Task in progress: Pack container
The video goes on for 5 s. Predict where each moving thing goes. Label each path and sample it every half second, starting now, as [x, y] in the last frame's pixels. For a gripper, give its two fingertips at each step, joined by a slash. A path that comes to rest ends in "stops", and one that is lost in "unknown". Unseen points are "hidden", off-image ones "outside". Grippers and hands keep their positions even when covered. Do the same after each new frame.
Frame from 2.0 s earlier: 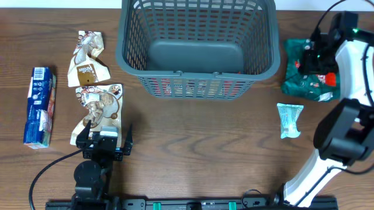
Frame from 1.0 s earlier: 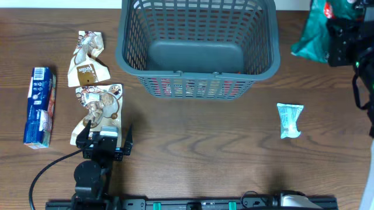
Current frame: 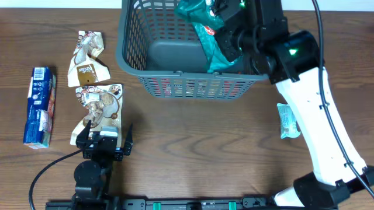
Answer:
green Nescafe bag: [213, 30] [224, 32] [228, 34] [225, 41] [220, 50] [218, 55] stops
robot's right gripper: [223, 31]/[225, 30] [237, 28]/[239, 27] [232, 36]/[235, 35] [221, 37]/[252, 28] [271, 22]/[309, 20] [324, 54]/[363, 63] [296, 94]/[327, 102] [283, 114]/[311, 122] [277, 119]/[304, 127] [276, 121]/[297, 128] [277, 121]/[293, 126]

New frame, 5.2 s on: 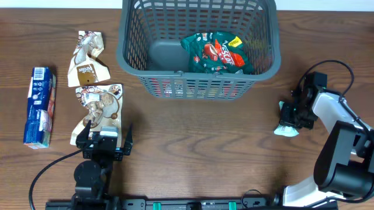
small light teal packet: [288, 119] [303, 94] [317, 63] [296, 40] [247, 38] [238, 29] [239, 41] [240, 46] [240, 53] stops
robot's right gripper: [285, 123]/[285, 123] [287, 119]/[287, 119] [334, 54]/[334, 54] [284, 40]/[284, 40] [244, 34]/[244, 34] [239, 33]/[239, 33] [243, 43]/[243, 43] [224, 48]/[252, 41] [224, 32]/[254, 23] [297, 30]/[344, 30] [326, 55]/[370, 70]

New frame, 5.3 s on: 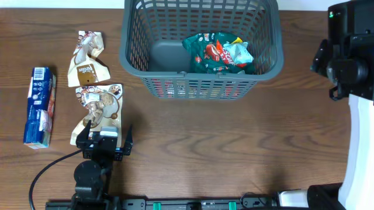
robot's left gripper: [92, 121]/[124, 124] [92, 121]/[124, 124] [92, 121]/[124, 124] [92, 121]/[124, 124] [93, 119]/[126, 122] [74, 118]/[110, 113] [72, 99]/[110, 99] [75, 115]/[108, 109] [57, 113]/[90, 107] [67, 112]/[97, 111] [75, 106]/[101, 107]
robot's right gripper: [333, 58]/outside outside stops

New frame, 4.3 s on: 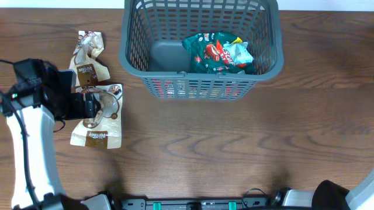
flat beige and brown pouch: [99, 116] [99, 116] [99, 116] [98, 114] [95, 110] [86, 95] [65, 59] [86, 22] [114, 20] [140, 26] [167, 32]
robot's left gripper: [63, 110]/[94, 107] [70, 105]/[98, 106] [80, 107]/[105, 106] [85, 108]/[102, 108] [93, 108]/[95, 108] [82, 92]/[84, 92] [54, 52]/[56, 52] outside outside outside [163, 19]/[164, 20]

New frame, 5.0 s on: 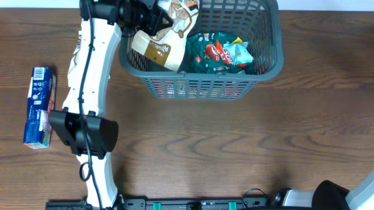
flat beige and brown pouch: [167, 32] [168, 35] [171, 41] [168, 46] [168, 55] [168, 58] stops
robot's left gripper: [163, 19]/[164, 20] [163, 24]/[164, 25] [166, 33]/[167, 34] [165, 44]/[166, 44] [148, 42]/[170, 45] [154, 37]/[183, 43] outside/[159, 4] [35, 27]/[78, 20] [34, 36]/[75, 30] [63, 39]/[95, 37] [74, 48]/[102, 48]

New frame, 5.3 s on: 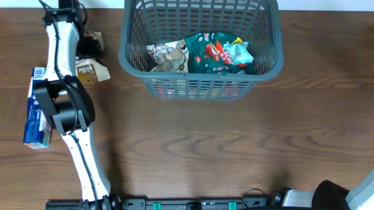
crumpled beige and brown pouch: [88, 59] [88, 59] [86, 58] [84, 56] [82, 54] [106, 45] [136, 35] [167, 25] [188, 33] [185, 43] [183, 49]
robot's left gripper: [66, 60]/[93, 58] [69, 59]/[95, 56] [75, 66]/[101, 62] [88, 65]/[88, 65] [83, 60]/[83, 60] [59, 16]/[60, 16] [108, 1]/[109, 2] [163, 8]/[163, 8] [179, 21]/[180, 21] [177, 34]/[177, 34] [172, 45]/[172, 45]

